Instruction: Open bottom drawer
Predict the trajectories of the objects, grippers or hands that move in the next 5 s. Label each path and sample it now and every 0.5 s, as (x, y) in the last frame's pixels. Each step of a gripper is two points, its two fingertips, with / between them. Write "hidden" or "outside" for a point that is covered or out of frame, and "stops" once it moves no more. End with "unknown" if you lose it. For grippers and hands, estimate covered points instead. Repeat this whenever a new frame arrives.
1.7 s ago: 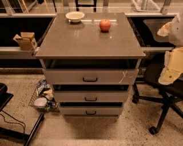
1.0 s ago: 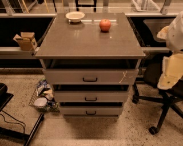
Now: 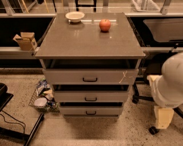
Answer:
robot gripper with yellow fingers: (149, 78)/(161, 127) (143, 93)/(153, 136) (139, 100)/(148, 139) (137, 101)/(145, 139) (128, 105)/(135, 139) (117, 109)/(123, 137) (112, 110)/(115, 135) (110, 109)/(113, 134) (107, 111)/(111, 136) (105, 113)/(110, 138) (105, 112)/(108, 135)

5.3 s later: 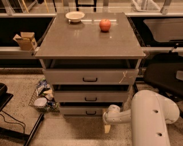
gray drawer with black handle: (91, 108) (91, 108) (91, 108) (91, 109) (91, 111) (91, 112) (91, 113) (91, 114) (91, 115) stops
robot gripper with yellow fingers: (104, 110)/(107, 133) (103, 106)/(104, 127) (103, 104)/(104, 124) (104, 106)/(104, 121) (105, 111)/(106, 117) (106, 114)/(106, 119) (107, 115)/(107, 120) (107, 117)/(107, 121) (107, 118)/(108, 123) (107, 120)/(108, 124) (108, 121)/(108, 125)

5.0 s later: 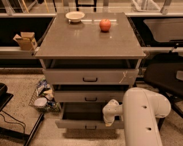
robot gripper with yellow fingers: (108, 121)/(108, 125) (108, 123)/(108, 127) (108, 123)/(108, 128) (108, 121)/(109, 130) (108, 115)/(110, 136) (109, 115)/(110, 138) (111, 119)/(112, 141) (111, 123)/(112, 144) (111, 127)/(112, 145) (111, 127)/(112, 145) (110, 123)/(111, 142)

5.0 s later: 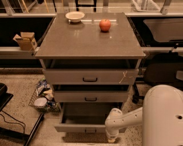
gray drawer with black handle: (91, 118) (91, 118) (91, 118) (91, 118) (91, 118) (91, 118) (91, 119) (91, 123) (91, 125) (91, 126) (91, 127)
robot gripper with yellow fingers: (110, 123)/(111, 142) (110, 120)/(111, 140) (110, 117)/(112, 139) (111, 119)/(113, 141) (111, 121)/(113, 142) (111, 122)/(112, 143) (111, 126)/(112, 144) (112, 134)/(112, 144) (112, 138)/(113, 144) (113, 140)/(114, 145) (114, 142)/(115, 145)

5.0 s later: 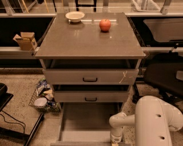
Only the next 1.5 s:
robot gripper with yellow fingers: (114, 142)/(115, 145) (114, 142)/(115, 145) (114, 141)/(115, 145) (117, 142)/(119, 145)

